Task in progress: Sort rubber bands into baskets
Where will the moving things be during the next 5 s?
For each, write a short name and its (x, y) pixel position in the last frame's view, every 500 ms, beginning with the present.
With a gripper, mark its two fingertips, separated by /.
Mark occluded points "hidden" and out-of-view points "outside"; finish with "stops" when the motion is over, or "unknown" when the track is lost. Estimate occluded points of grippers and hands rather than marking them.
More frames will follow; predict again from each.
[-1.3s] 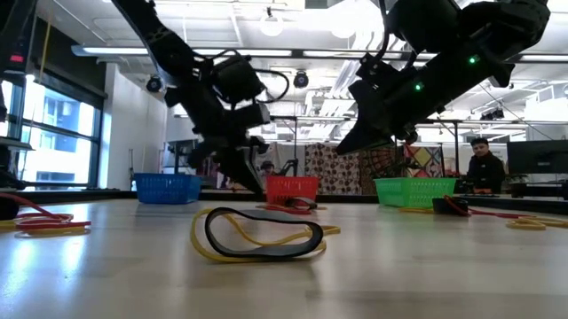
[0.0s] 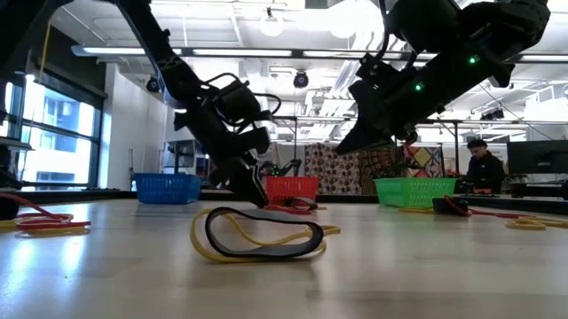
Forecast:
yellow rubber band: (292, 206) (291, 202) (289, 197) (288, 191) (283, 178) (279, 158) (280, 153) (280, 152) (276, 154) (280, 163) (294, 152)
robot's left gripper: (263, 211)/(261, 214) (257, 217)/(257, 217) (261, 184)/(261, 184) (267, 169)/(267, 169) (268, 141)/(268, 141) (269, 108)/(269, 108) (273, 108)/(273, 108) (278, 95)/(278, 95) (275, 106)/(275, 106) (276, 109)/(273, 107) (289, 79)/(284, 72)
robot's right gripper: (338, 153)/(338, 153) (338, 153)/(338, 153) (339, 154)/(339, 154) (338, 153)/(338, 153) (329, 146)/(331, 147) (315, 128)/(320, 132) (283, 138)/(292, 143) (269, 128)/(282, 135) (275, 132)/(275, 132) (275, 132)/(275, 132) (307, 105)/(307, 105)

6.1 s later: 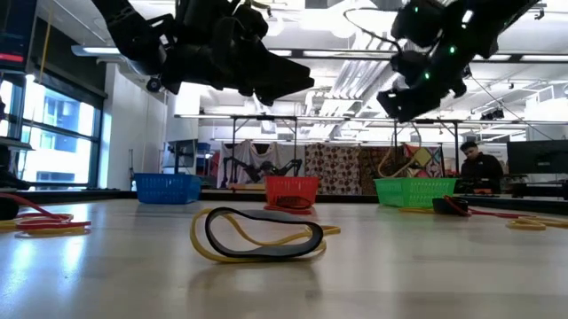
yellow rubber band: (399, 149) (412, 168) (413, 179) (414, 185) (414, 188) hidden hidden hidden hidden hidden hidden
robot's left gripper: (313, 82)/(308, 73) (313, 82)/(308, 74) (319, 89)/(315, 81) (323, 95)/(319, 87) (324, 89)/(318, 80) (323, 88)/(317, 80) (314, 75)/(306, 68) (317, 77)/(310, 71) (318, 78)/(310, 72) stops
robot's right gripper: (400, 121)/(400, 121) (413, 147)/(413, 147) (407, 163)/(407, 163) (406, 178)/(406, 178) (403, 178)/(412, 177) (396, 174)/(408, 173) (385, 151)/(394, 148) (427, 161)/(431, 160) (474, 190)/(475, 185) (464, 198)/(463, 194) (465, 213)/(464, 212)

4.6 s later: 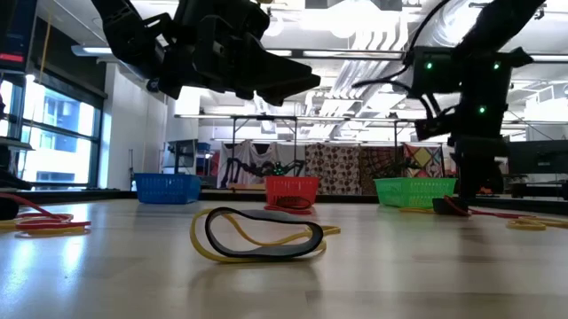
red rubber band: (485, 210) (485, 210) (434, 173) (384, 137) (354, 116) (338, 107) (328, 106) (349, 107) (365, 101) (351, 106) (329, 121)
robot's left gripper: (318, 80)/(309, 74) (317, 82)/(309, 76) (316, 86)/(308, 78) (320, 94)/(316, 87) (332, 75)/(331, 64) (333, 69)/(335, 55) (339, 65)/(343, 50) (341, 64)/(346, 51) (354, 84)/(360, 75) (350, 96)/(350, 95) (323, 85)/(323, 85)
robot's right gripper: (465, 203)/(464, 199) (462, 210)/(462, 209) (440, 155)/(440, 155) (407, 103)/(407, 103) (365, 69)/(365, 69) (357, 62)/(357, 62) (354, 58)/(354, 58) (353, 57)/(353, 57) (352, 56)/(352, 56) (353, 57)/(353, 57) (355, 60)/(357, 63)

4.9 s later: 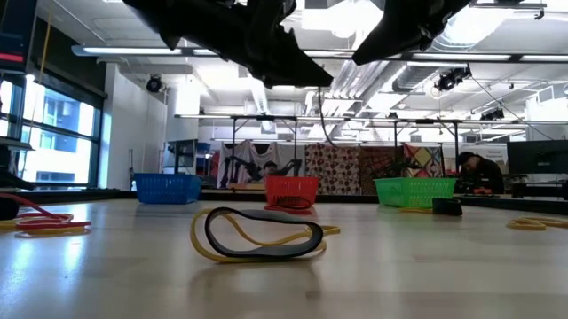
red rubber band: (339, 120) (289, 125) (239, 131) (201, 140) (182, 157) (174, 179) (173, 185) hidden hidden hidden hidden
robot's left gripper: (330, 82)/(330, 82) (296, 81)/(296, 81) (254, 78)/(254, 78) (210, 97)/(210, 97) (192, 126)/(192, 126) (183, 165)/(183, 165) (183, 168)/(185, 169) (182, 166)/(187, 169) (199, 143)/(201, 144) (165, 120)/(162, 119) (101, 115)/(94, 111)
robot's right gripper: (355, 61)/(357, 62) (354, 58)/(359, 64) (350, 67)/(356, 71) (337, 105)/(345, 104) stops

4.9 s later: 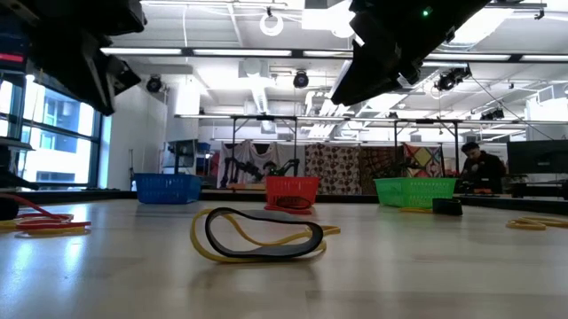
yellow rubber band: (41, 225) (41, 225) (41, 225) (41, 225) (50, 220) (85, 192) (165, 155) (219, 132) (232, 125) (230, 132) (240, 144)
red rubber band: (43, 214) (43, 214) (43, 214) (43, 214) (44, 214) (57, 209) (61, 214) stops
robot's left gripper: (110, 114)/(104, 110) (59, 150)/(51, 147) (77, 197)/(70, 198) (66, 223)/(58, 224) (92, 198)/(92, 198) (128, 146)/(128, 146) (174, 91)/(174, 91) (205, 73)/(205, 73) (231, 67)/(231, 67) (234, 62)/(234, 62) (239, 67)/(237, 64)
robot's right gripper: (334, 102)/(343, 104) (334, 102)/(343, 104) (335, 102)/(343, 104) (335, 102)/(343, 104) (334, 102)/(343, 104) (321, 91)/(328, 98) (256, 120)/(265, 127) (229, 115)/(240, 125) (222, 101)/(237, 115) (230, 111)/(231, 111) (237, 111)/(237, 112)

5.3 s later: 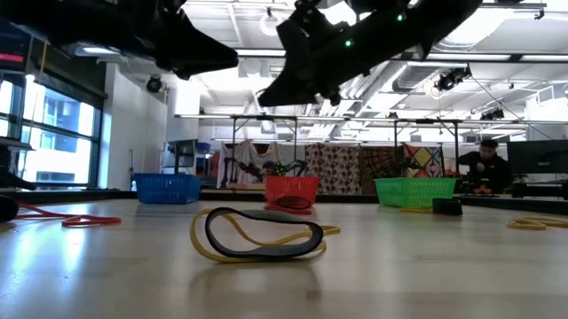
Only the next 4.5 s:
yellow rubber band: (256, 138) (328, 132) (365, 140) (402, 149) (413, 173) (414, 187) (414, 191) hidden hidden hidden
robot's left gripper: (237, 62)/(236, 57) (228, 72)/(226, 66) (227, 76)/(225, 70) (226, 78)/(224, 72) (226, 79)/(224, 73) (226, 79)/(224, 73) (226, 79)/(224, 73) (226, 79)/(224, 73) (225, 84)/(223, 79) (225, 87)/(223, 82)
robot's right gripper: (259, 103)/(259, 103) (332, 95)/(332, 95) (372, 112)/(372, 112) (394, 124)/(394, 124) (412, 160)/(412, 160) (408, 180)/(408, 180) (406, 184)/(406, 184) (406, 187)/(415, 187) (377, 157)/(378, 157) (360, 136)/(360, 136)

